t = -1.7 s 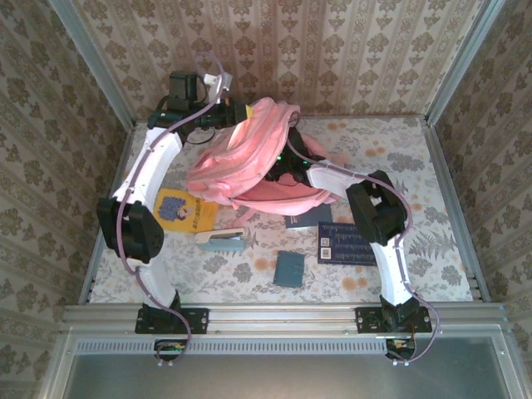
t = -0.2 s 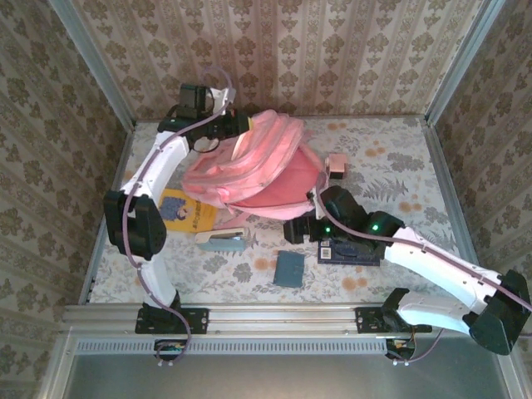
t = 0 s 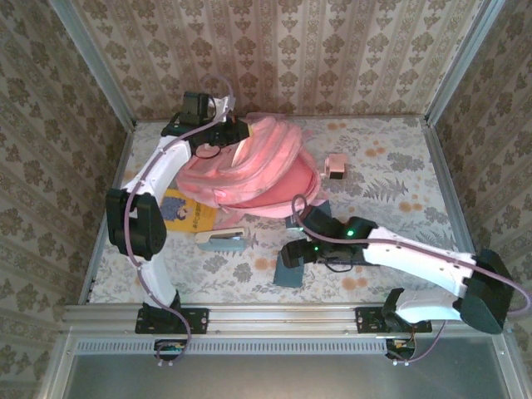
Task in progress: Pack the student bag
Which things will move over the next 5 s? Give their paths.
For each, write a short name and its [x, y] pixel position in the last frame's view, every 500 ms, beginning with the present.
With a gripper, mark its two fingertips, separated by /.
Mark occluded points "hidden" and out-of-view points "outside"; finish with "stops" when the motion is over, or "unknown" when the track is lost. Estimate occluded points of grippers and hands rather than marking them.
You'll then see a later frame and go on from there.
pink backpack: [249, 169] [246, 167] [242, 165] [241, 165] [241, 165] [242, 164] [247, 164] [259, 168] [262, 170] [261, 169] [261, 166]
small teal wallet: [289, 269] [289, 269] [289, 269] [289, 269] [294, 266] [308, 255] [328, 235] [319, 205] [295, 180] hidden hidden
robot's left gripper: [251, 132]/[251, 132] [247, 133]/[247, 133] [243, 132]/[243, 132] [243, 131]/[243, 131] [243, 131]/[243, 131] [243, 131]/[243, 131] [249, 123]/[250, 123] [256, 121]/[256, 121] [256, 120]/[256, 120] [256, 118]/[256, 118] [255, 113]/[255, 113]
robot's right gripper: [288, 257]/[317, 250] [281, 266]/[312, 269] [275, 265]/[305, 270] [277, 266]/[305, 270] [281, 265]/[306, 268] [290, 247]/[314, 253] [321, 220]/[342, 231] [317, 194]/[337, 203] [287, 168]/[302, 182] [274, 149]/[283, 165] [254, 145]/[263, 160]

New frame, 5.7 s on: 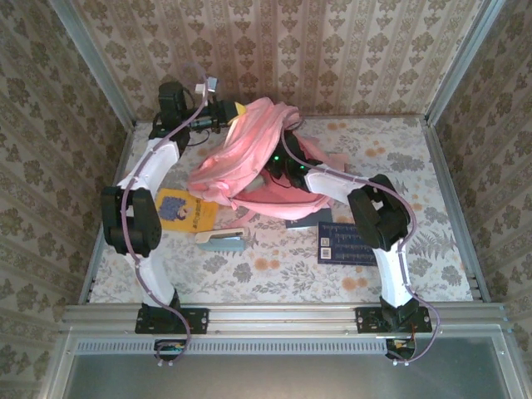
pink backpack: [259, 163] [245, 159] [242, 162] [240, 166] [239, 167] [238, 168] [238, 168] [238, 168] [238, 168] [239, 168] [246, 169]
pink pencil sharpener: [336, 166] hidden [336, 166] [336, 166] [336, 166] [336, 166] [338, 166] [341, 166] [344, 167] [346, 170] hidden
robot's left gripper: [245, 110]/[245, 110] [229, 113]/[229, 113] [234, 125]/[234, 124] [235, 135]/[236, 135] [232, 134]/[232, 133] [233, 136]/[233, 136] [233, 136]/[233, 136] [233, 136]/[233, 136] [233, 136]/[233, 136] [232, 129]/[232, 129] [235, 119]/[235, 119]
robot's right gripper: [246, 147]/[264, 162] [270, 148]/[294, 159] [298, 148]/[327, 152] [324, 157]/[353, 162] [328, 163]/[356, 166] [326, 167]/[353, 168] [328, 171]/[349, 171] [332, 172]/[349, 173] [343, 167]/[361, 172] [338, 181]/[354, 185] [306, 190]/[321, 192]

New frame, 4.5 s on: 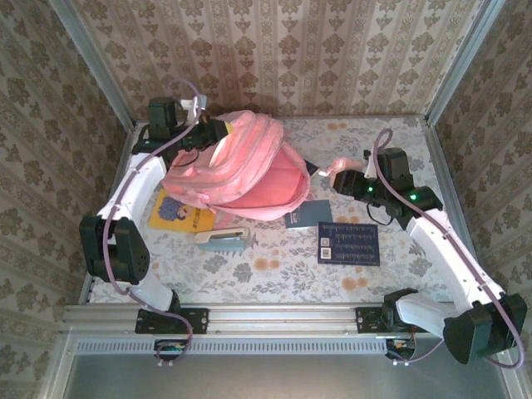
pink backpack: [239, 168] [246, 169] [253, 170] [258, 170] [256, 170] [248, 165] [232, 148] [226, 148] [223, 160] stops
robot's left gripper: [232, 129]/[232, 129] [236, 119]/[236, 119] [239, 120]/[239, 120] [244, 121]/[244, 121] [244, 120]/[244, 120] [218, 113]/[218, 113] [197, 90]/[197, 90] [212, 103]/[212, 103] [211, 128]/[211, 128] [211, 135]/[211, 135] [208, 135]/[208, 134]
robot's right gripper: [337, 181]/[354, 186] [306, 190]/[320, 192] [268, 180]/[283, 184] [247, 155]/[261, 166] [232, 146]/[250, 160] [251, 147]/[275, 153] [288, 151]/[315, 155] [291, 178]/[315, 179] [243, 240]/[259, 220] [217, 241]/[233, 220] [216, 253]/[229, 238]

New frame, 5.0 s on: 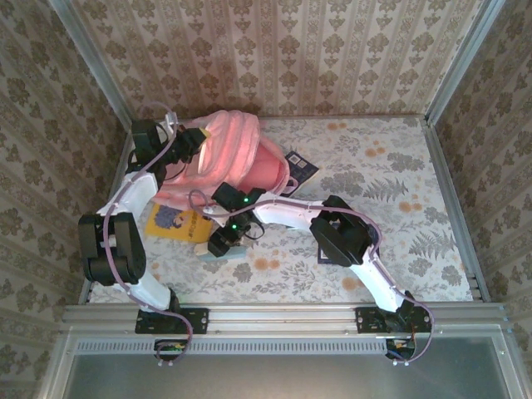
pink backpack: [223, 163] [223, 163] [223, 163] [223, 163] [223, 163] [223, 163] [231, 163] [251, 174] [260, 185] [262, 186] [259, 181]
blue and cream stapler: [220, 249] [223, 260] [226, 267] [225, 268] [233, 264] [248, 256] [284, 219] [304, 199] [288, 192] [263, 185] hidden
robot's left gripper: [208, 134]/[208, 134] [208, 136]/[208, 136] [208, 136]/[208, 136] [208, 136]/[208, 136] [208, 136]/[208, 136] [209, 135]/[209, 135] [220, 119]/[221, 119] [242, 121]/[242, 120] [249, 133]/[250, 133] stops
robot's right gripper: [215, 252]/[229, 236] [224, 264]/[237, 251] [229, 273]/[239, 261] [232, 270]/[238, 263] [233, 267]/[236, 263] [253, 262]/[255, 260] [297, 220]/[300, 219] [317, 203]/[320, 202] [298, 201]/[301, 200] [254, 197]/[257, 198] [230, 179]/[244, 183]

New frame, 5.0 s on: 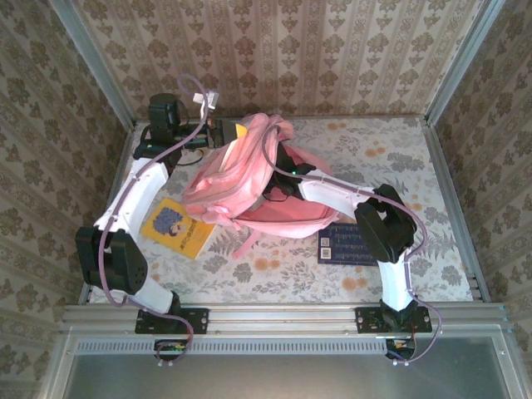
pink backpack: [258, 180] [250, 162] [241, 144] [228, 136] [229, 143] [231, 151] stops
gray-blue notebook: hidden hidden [308, 214] [309, 214] [309, 214] [309, 214] [304, 216] [298, 216] [293, 217] stops
robot's left gripper: [246, 131]/[246, 131] [228, 123]/[228, 123] [209, 88]/[209, 88] [212, 95]/[213, 95] [220, 135]/[231, 129] [272, 206]/[285, 202] [277, 216]/[288, 210] [276, 218]/[285, 212] [274, 219]/[282, 212] [280, 210]/[287, 204] [285, 212]/[293, 205]
robot's right gripper: [229, 178]/[244, 183] [243, 178]/[262, 180] [280, 189]/[304, 186] [296, 196]/[320, 195] [308, 200]/[332, 202] [315, 202]/[336, 211] [311, 199]/[330, 209] [299, 197]/[314, 208] [293, 198]/[307, 209] stops

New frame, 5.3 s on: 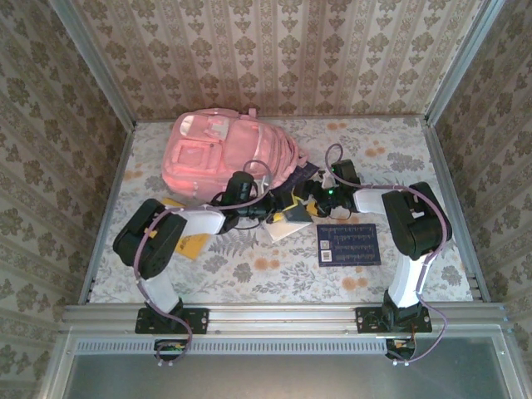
gray-blue notebook: [288, 219] [286, 217] [283, 220] [278, 219] [277, 217] [278, 214] [281, 211] [284, 208] [285, 196] [286, 176] [284, 170]
robot's left gripper: [289, 211]/[297, 203] [290, 208]/[297, 201] [282, 215]/[283, 214] [273, 213]/[273, 212] [273, 214]/[273, 213] [271, 212]/[271, 211] [266, 222]/[273, 215] [250, 229]/[260, 221] [238, 216]/[251, 202] [254, 197]/[261, 180] [269, 188]/[271, 174]
robot's right gripper: [290, 197]/[302, 208] [290, 196]/[301, 208] [290, 197]/[301, 208] [284, 210]/[292, 222] [283, 218]/[289, 229] [288, 218]/[289, 222] [291, 211]/[292, 213] [293, 210]/[294, 212] [297, 199]/[297, 200] [296, 180]/[296, 182] [294, 176]/[295, 177]

